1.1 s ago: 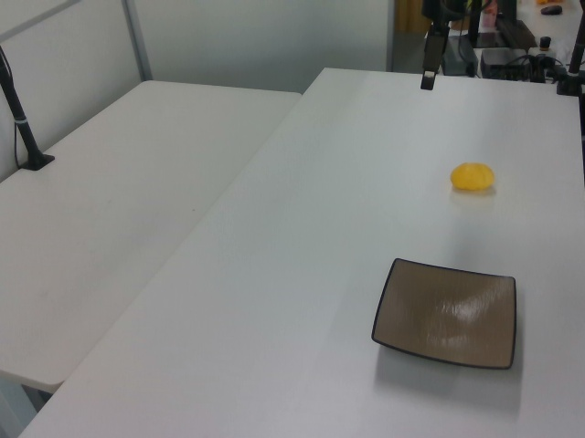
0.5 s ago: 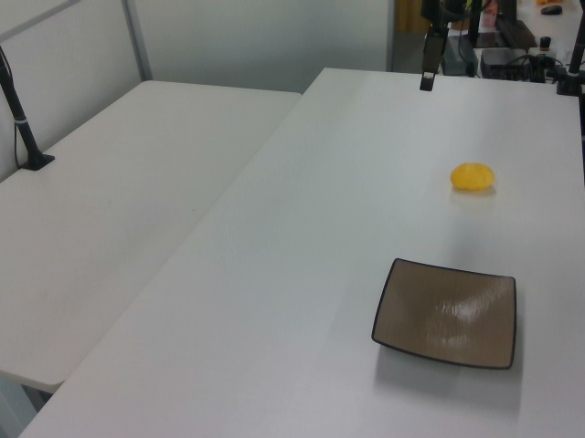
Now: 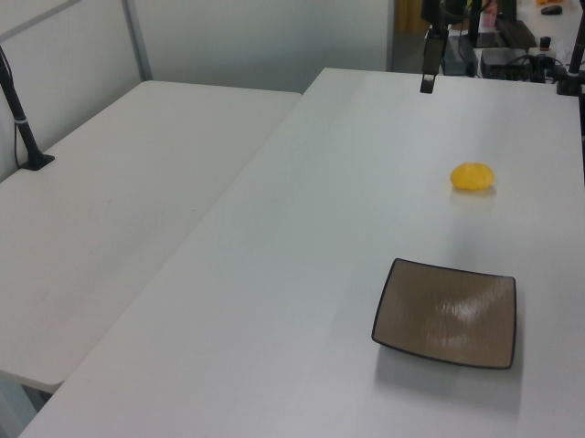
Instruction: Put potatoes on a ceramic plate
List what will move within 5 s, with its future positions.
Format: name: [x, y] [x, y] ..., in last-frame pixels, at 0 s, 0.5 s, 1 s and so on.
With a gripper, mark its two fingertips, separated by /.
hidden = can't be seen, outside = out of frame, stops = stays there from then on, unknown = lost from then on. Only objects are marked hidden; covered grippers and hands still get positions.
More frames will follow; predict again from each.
yellow potato: [473, 177] [473, 177] [473, 177] [473, 177] [473, 177] [473, 177] [473, 176] [473, 175] [473, 173] [467, 145] [461, 89]
gripper: [431, 77]/[426, 94] [458, 82]/[459, 99] [498, 81]/[501, 98] [507, 110]/[506, 126] [488, 124]/[484, 143] [475, 144]/[472, 166] [476, 154]/[474, 177] [476, 167]/[476, 189] [476, 171]/[476, 187] [470, 147]/[472, 162] [462, 91]/[464, 104]

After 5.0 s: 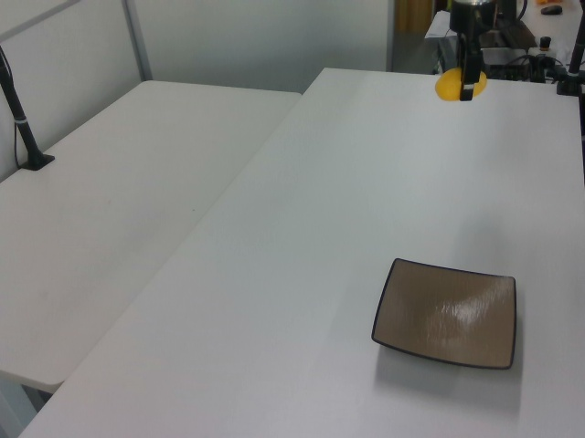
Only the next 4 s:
yellow potato: [461, 84] [455, 130] [441, 213] [430, 286] [433, 318] [436, 319] stops
gripper: [462, 89]/[465, 102] [458, 126]/[461, 143] [449, 207]/[448, 229] [434, 289]/[429, 315] [442, 313]/[437, 340] [445, 307]/[438, 343] [445, 292]/[437, 331] [458, 153]/[437, 179] [463, 88]/[444, 107]

